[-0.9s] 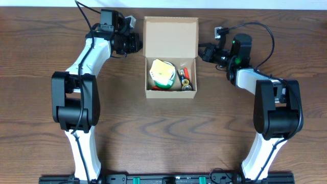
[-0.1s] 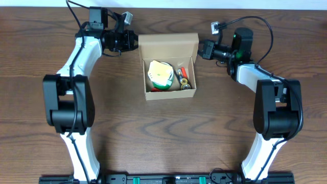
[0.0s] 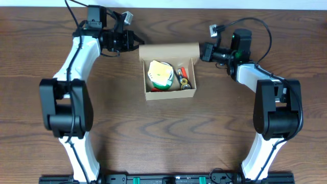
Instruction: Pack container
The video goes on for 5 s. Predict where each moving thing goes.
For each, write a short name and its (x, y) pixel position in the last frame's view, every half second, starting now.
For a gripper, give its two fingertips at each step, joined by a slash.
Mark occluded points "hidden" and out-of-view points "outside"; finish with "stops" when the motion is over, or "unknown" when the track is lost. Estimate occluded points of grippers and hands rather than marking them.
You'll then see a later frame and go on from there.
cardboard box with hinged lid: (169, 71) (170, 78) stops
left gripper: (144, 41)/(144, 43) (141, 56)/(141, 57) (148, 72)/(147, 73) (145, 73)/(144, 74) (139, 88)/(138, 90) (136, 115)/(135, 117) (140, 121)/(139, 123) (124, 121)/(123, 124) (109, 119)/(108, 123) (114, 115)/(113, 119) (113, 113)/(112, 118)
right gripper: (196, 48)/(196, 50) (190, 60)/(190, 61) (189, 74)/(189, 76) (194, 73)/(194, 75) (204, 85)/(204, 87) (209, 109)/(210, 111) (202, 115)/(202, 117) stops

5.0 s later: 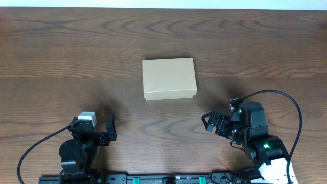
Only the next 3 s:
right gripper: (202, 116)/(202, 118) (202, 116)/(202, 118) (202, 118)/(202, 120) (195, 134)/(196, 137) stops

